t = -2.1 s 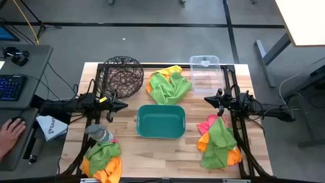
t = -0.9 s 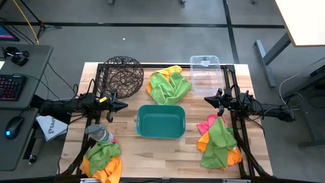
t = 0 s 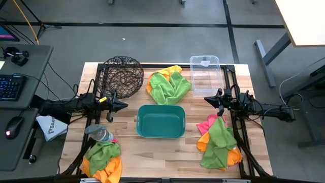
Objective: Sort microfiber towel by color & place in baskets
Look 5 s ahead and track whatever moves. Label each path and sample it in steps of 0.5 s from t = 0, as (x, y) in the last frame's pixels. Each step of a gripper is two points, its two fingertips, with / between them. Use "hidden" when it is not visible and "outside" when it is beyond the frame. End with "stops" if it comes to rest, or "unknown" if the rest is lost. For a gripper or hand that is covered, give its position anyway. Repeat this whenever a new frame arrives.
green microfiber towel: (170, 88) (170, 88) (170, 88) (170, 88) (170, 88) (170, 88) (170, 89) (172, 85) (176, 71) (190, 78) (202, 84)
robot's left gripper: (128, 106)/(128, 106) (106, 79)/(106, 79) (148, 83)/(149, 83) (165, 82)/(169, 86) (165, 85)/(167, 90) (164, 83)/(165, 89) (164, 88)/(165, 93) (168, 80)/(168, 80) (182, 54)/(182, 54) (204, 59)/(204, 59) (205, 69)/(206, 73)

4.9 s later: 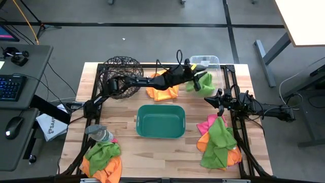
robot's left gripper: (206, 69)/(207, 72) (192, 62)/(194, 68) (161, 63)/(163, 69) (147, 57)/(148, 62) (144, 56)/(145, 61) stops
robot's right gripper: (204, 99)/(204, 99) (204, 99)/(204, 99) (207, 93)/(207, 93) (206, 85)/(206, 85) (203, 91)/(203, 91) (206, 80)/(206, 80) (206, 70)/(206, 70) (207, 109)/(207, 109) (222, 143)/(223, 137) (220, 149)/(221, 141) (223, 144)/(223, 142)

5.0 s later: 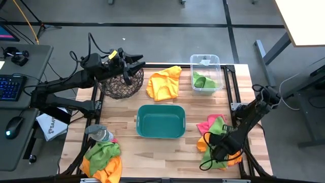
green microfiber towel: (217, 145) (207, 108) (233, 59) (198, 58) (203, 69) (202, 74) (203, 77) stops
robot's left gripper: (143, 56)/(145, 62) (141, 51)/(143, 57) (139, 48)/(141, 54) (137, 46)/(138, 52) (137, 46)/(139, 52) (137, 46)/(138, 51) (137, 46)/(138, 51) (137, 45)/(138, 51) (136, 45)/(138, 50) (140, 50)/(142, 55) (149, 86)/(150, 91)
robot's right gripper: (223, 144)/(223, 142) (220, 89)/(220, 89) (232, 53)/(232, 53) (217, 47)/(217, 47) (206, 53)/(206, 53) (203, 67)/(203, 67) (203, 75)/(203, 75) (205, 85)/(205, 85) (206, 87)/(207, 84) (200, 71)/(203, 65) (190, 69)/(192, 64)

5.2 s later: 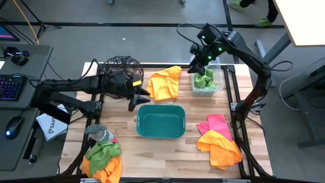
green microfiber towel: (102, 156) (102, 156) (102, 156) (101, 156) (101, 156) (103, 155) (120, 149) (160, 112) (180, 67) (199, 60) (202, 70)
robot's left gripper: (150, 95)/(150, 101) (149, 108)/(147, 114) (129, 132)/(129, 139) (120, 143)/(118, 151) (109, 139)/(107, 146) (107, 147)/(106, 150) (127, 149)/(127, 149) (152, 93)/(152, 93) (182, 46)/(182, 46) (201, 38)/(201, 38) (207, 57)/(207, 57)
robot's right gripper: (188, 73)/(190, 67) (197, 78)/(200, 71) (200, 95)/(201, 86) (199, 103)/(199, 93) (198, 100)/(199, 91) (198, 99)/(199, 89) (197, 98)/(198, 88) (193, 91)/(194, 80) (207, 65)/(211, 56) (208, 65)/(213, 55) (204, 66)/(210, 58)

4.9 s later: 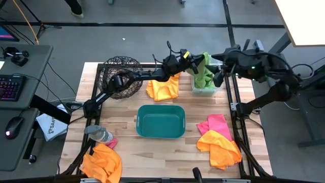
green microfiber towel: (202, 69) (204, 75) stops
robot's left gripper: (206, 55)/(206, 55) (210, 67)/(211, 69) (204, 67)/(206, 72) (180, 45)/(181, 49) (155, 50)/(155, 50) (136, 54)/(136, 54) (127, 54)/(127, 54) (127, 57)/(127, 57) (126, 57)/(126, 57) (126, 56)/(126, 56) (125, 54)/(125, 54)
robot's right gripper: (205, 65)/(211, 57) (206, 62)/(214, 58) (211, 69)/(219, 67) (198, 73)/(204, 70) (198, 81)/(199, 80) (200, 78)/(200, 78) (200, 81)/(200, 81) (203, 70)/(203, 70) (173, 62)/(173, 62) (163, 91)/(165, 87) (167, 95)/(170, 90)

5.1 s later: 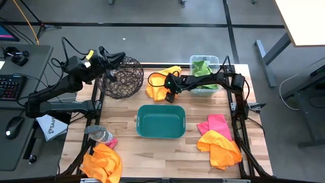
yellow-orange microfiber towel: (163, 84) (161, 85) (162, 100) (163, 116) (165, 123) (167, 126) stops
robot's left gripper: (125, 53)/(125, 53) (122, 49)/(122, 50) (119, 45)/(119, 45) (120, 53)/(120, 53) (140, 72)/(140, 73) (146, 76)/(147, 76) (151, 85)/(152, 85) (152, 85)/(152, 86) (145, 76)/(145, 76) (145, 80)/(145, 80) (145, 80)/(145, 80)
robot's right gripper: (167, 96)/(170, 90) (166, 82)/(166, 82) (166, 97)/(166, 97) (166, 112)/(166, 112) (170, 123)/(170, 120) (177, 130)/(175, 119) (211, 148)/(213, 138) (221, 149)/(226, 142) (217, 139)/(218, 138) (218, 149)/(222, 143) (220, 147)/(225, 142)

